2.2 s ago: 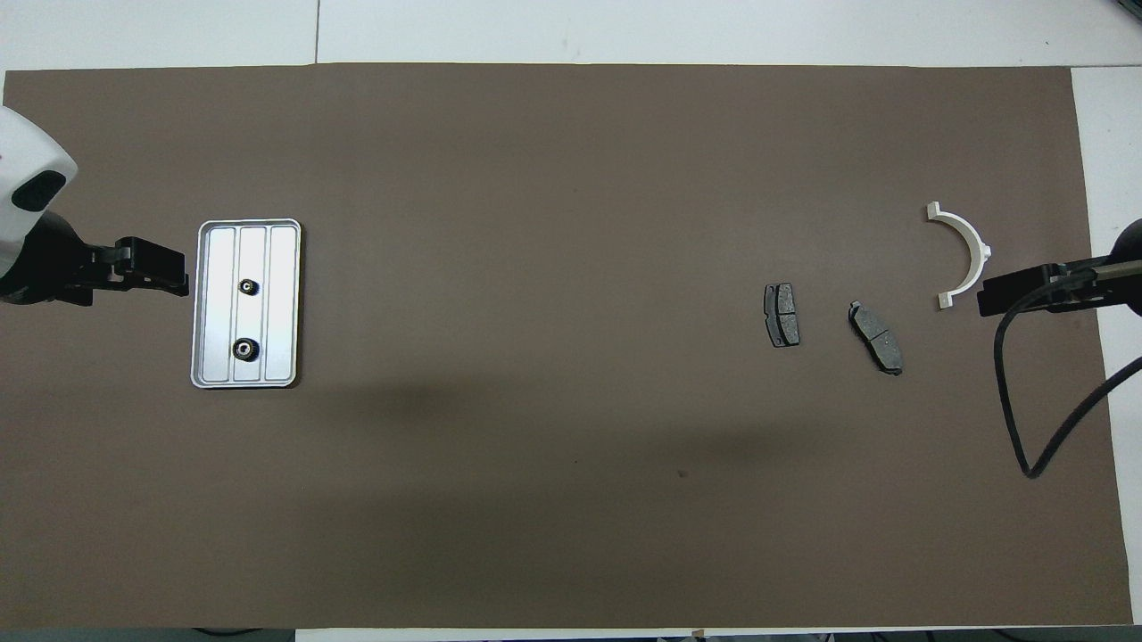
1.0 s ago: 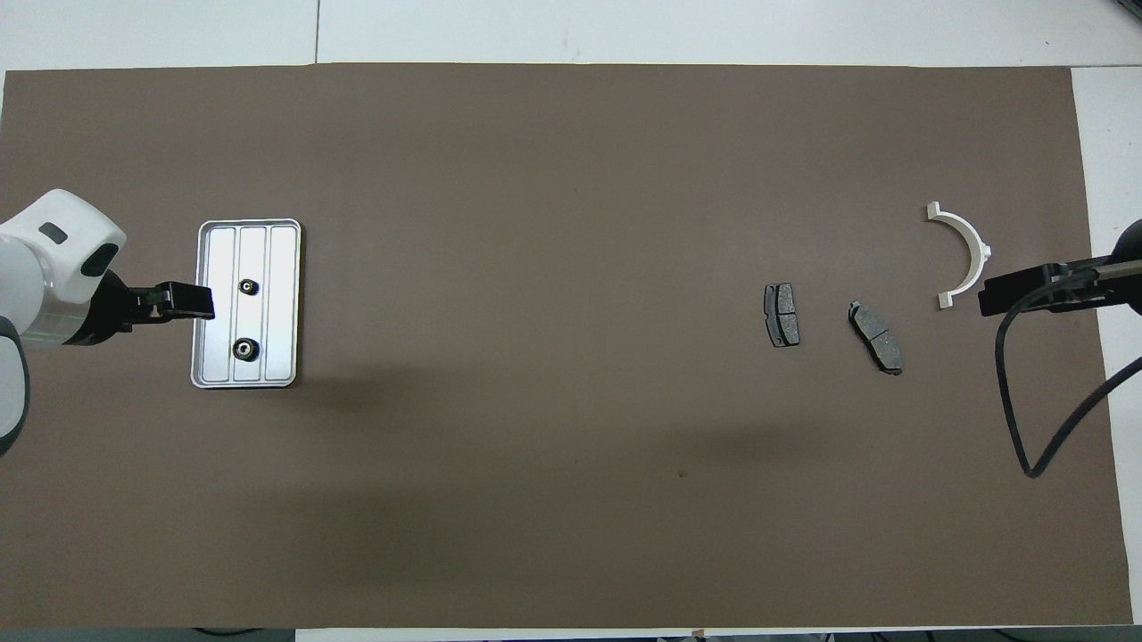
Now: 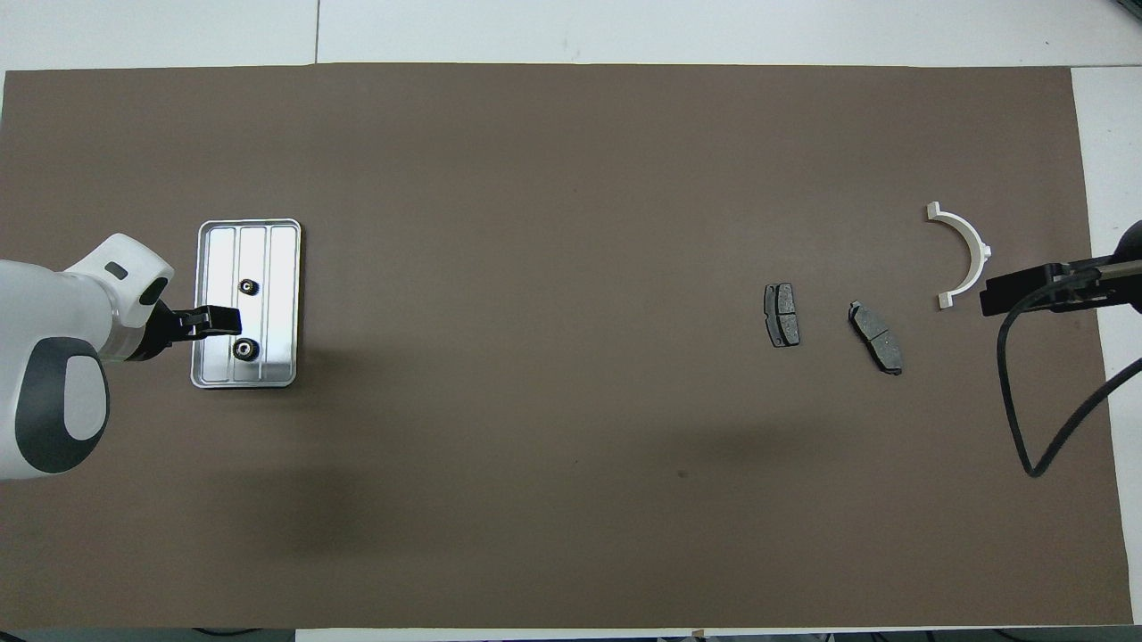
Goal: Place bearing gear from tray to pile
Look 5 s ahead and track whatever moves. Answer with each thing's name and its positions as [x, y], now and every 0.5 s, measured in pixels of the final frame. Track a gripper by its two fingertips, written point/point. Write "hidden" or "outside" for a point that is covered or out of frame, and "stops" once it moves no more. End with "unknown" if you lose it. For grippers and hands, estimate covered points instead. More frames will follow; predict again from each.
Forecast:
larger black bearing gear: [246, 350] [246, 350] [246, 350] [246, 350] [246, 350] [246, 350] [258, 338] [302, 296] hidden hidden hidden
robot's left gripper: [229, 324]/[169, 336] [253, 333]/[200, 342] [261, 341]/[212, 349] [262, 345]/[217, 352] [264, 347]/[219, 354] [260, 348]/[225, 354] [255, 344]/[233, 348] [372, 289]/[349, 298] [524, 305]/[502, 315] [533, 314]/[512, 324] [530, 322]/[509, 332]

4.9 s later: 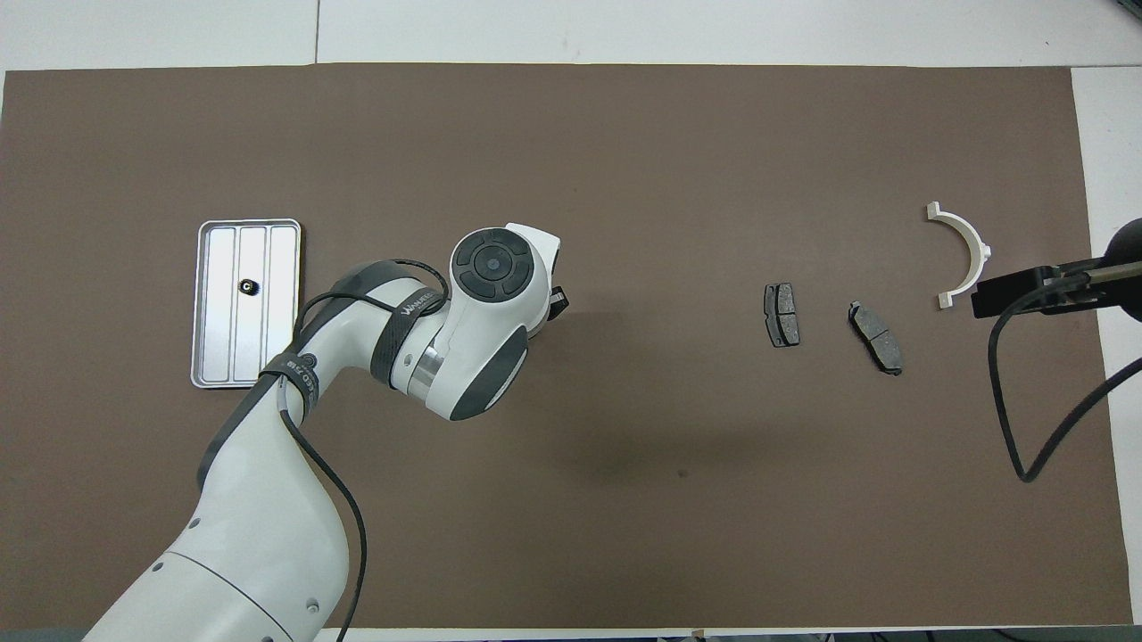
robot's left gripper: [529, 322]/[509, 332] [518, 298]/[466, 326] [368, 269]/[304, 289] [275, 269]/[215, 281] [268, 281]/[222, 288] [262, 282]/[217, 288] [262, 282]/[224, 287] [263, 283]/[227, 288] [261, 281]/[228, 286] [259, 282]/[241, 284] [252, 285]/[236, 287]
robot's right gripper: [1084, 294]/[982, 304] [1083, 294]/[980, 304] [977, 287]/[877, 280] [726, 324]/[639, 297] [613, 330]/[545, 305] [563, 316]/[504, 292] [552, 327]/[495, 305] [539, 340]/[484, 318] [547, 329]/[493, 306] [542, 330]/[492, 308] [536, 326]/[502, 311]

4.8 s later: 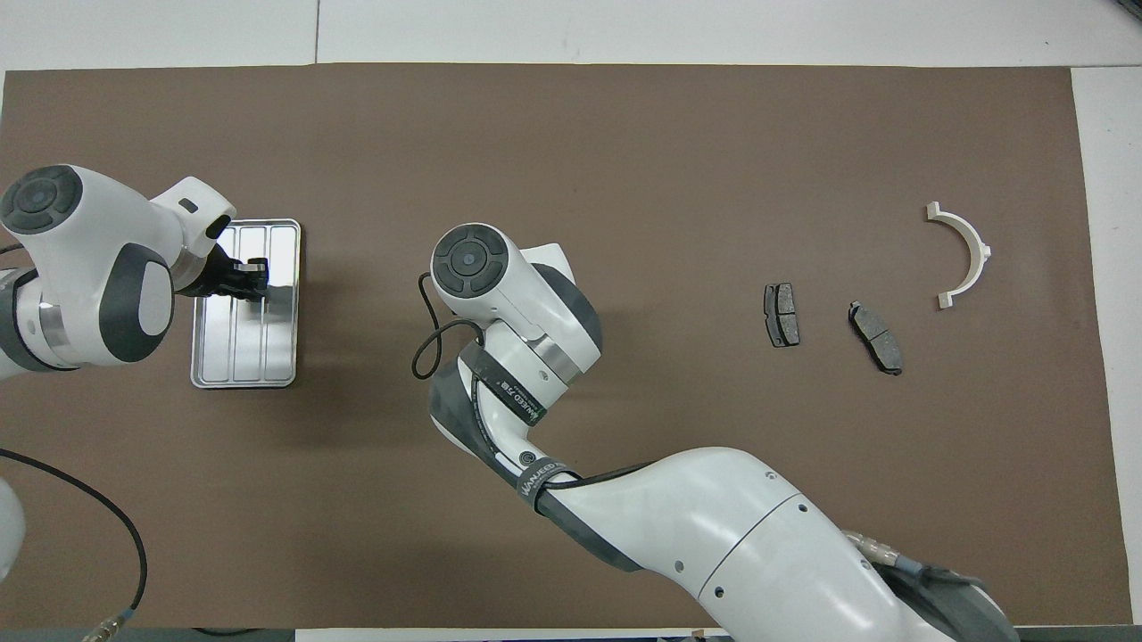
smaller black bearing gear: [250, 287] [240, 280] [282, 271] [403, 275] hidden hidden hidden [514, 312] [514, 312] [514, 312] hidden
robot's left gripper: [256, 287]/[241, 290] [247, 282]/[231, 285] [289, 269]/[273, 275] [436, 280]/[421, 288] [518, 307]/[504, 314] [517, 305]/[503, 313] [519, 302]/[502, 313] [498, 267]/[445, 302] [252, 257]/[176, 289] [163, 292]/[75, 319] [161, 287]/[76, 316]
robot's right gripper: [538, 327]/[499, 310] [532, 322]/[509, 312] [574, 302]/[549, 291] [737, 219]/[702, 217] [873, 187]/[841, 191] [855, 213]/[827, 215] [847, 210]/[821, 212] [865, 201]/[804, 206] [774, 237]/[705, 225] [632, 310]/[570, 276] [552, 333]/[500, 296]

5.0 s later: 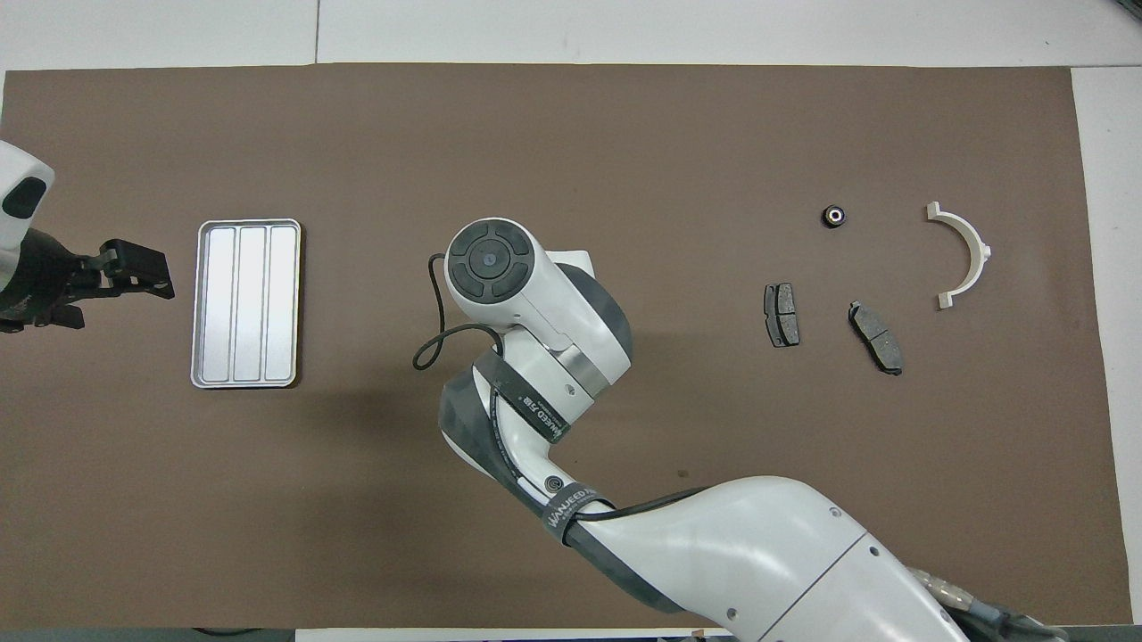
robot's left gripper: [161, 287]/[76, 316] [159, 290]/[74, 319] [164, 301]/[79, 328] [156, 307]/[63, 334] stops
robot's right gripper: [552, 334]/[500, 297] [547, 333]/[497, 298] [541, 330]/[491, 295] [538, 331]/[494, 301] [520, 316]/[507, 307] [595, 273]/[579, 266] [839, 177]/[820, 178] [904, 183]/[888, 186] [880, 186]/[865, 189] [916, 170]/[853, 184] [983, 169]/[898, 188]

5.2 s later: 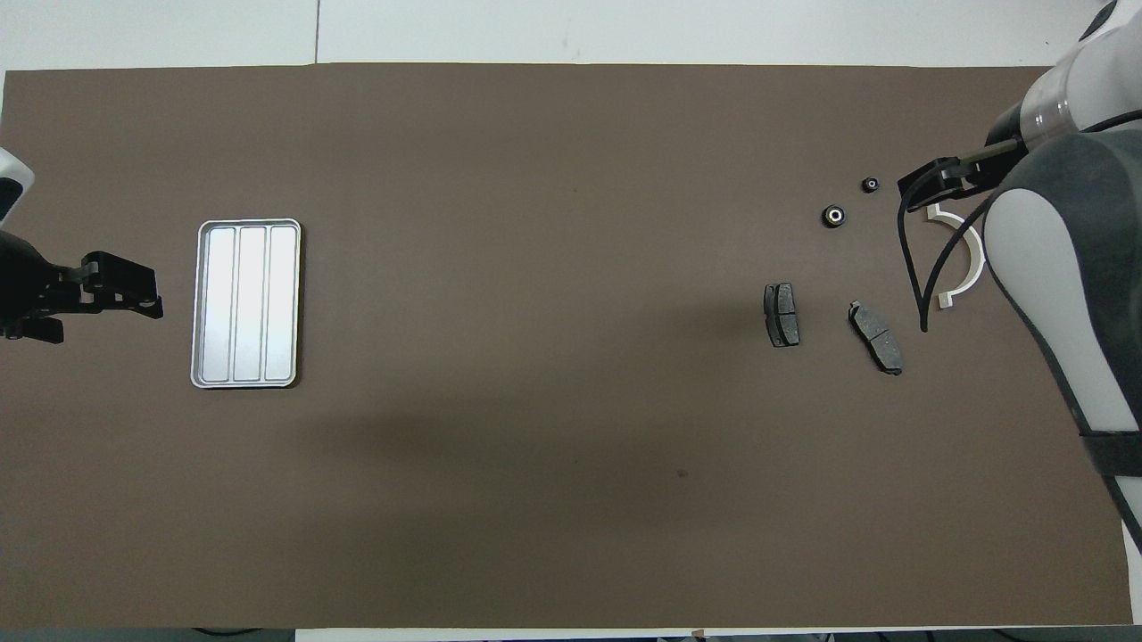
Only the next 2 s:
robot's right gripper: [1001, 180]/[912, 200] [1019, 216]/[923, 238] [1055, 269]/[957, 286] [1074, 284]/[973, 294] [1076, 290]/[976, 300]

